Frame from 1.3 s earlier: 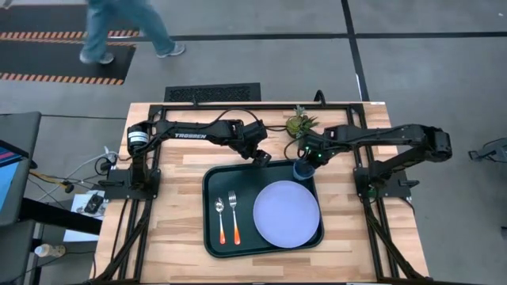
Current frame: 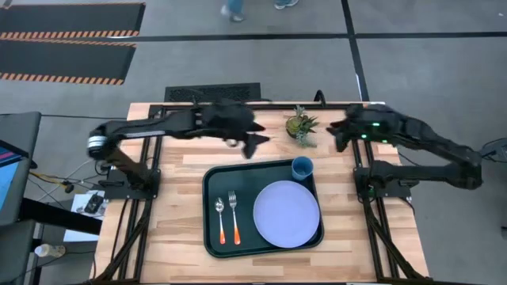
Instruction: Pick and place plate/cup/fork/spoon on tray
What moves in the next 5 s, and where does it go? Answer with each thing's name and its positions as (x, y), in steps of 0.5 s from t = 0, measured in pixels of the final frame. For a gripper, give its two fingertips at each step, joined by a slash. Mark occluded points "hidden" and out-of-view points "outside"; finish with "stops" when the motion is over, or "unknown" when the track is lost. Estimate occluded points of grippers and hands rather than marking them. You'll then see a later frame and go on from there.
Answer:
robot's left gripper: (265, 130)/(269, 138) (221, 110)/(224, 122) (203, 136)/(205, 144) (195, 144)/(196, 150) (192, 141)/(194, 147) stops
robot's right gripper: (325, 130)/(330, 126) (363, 124)/(365, 118) (333, 141)/(333, 135) (321, 152)/(321, 147) stops

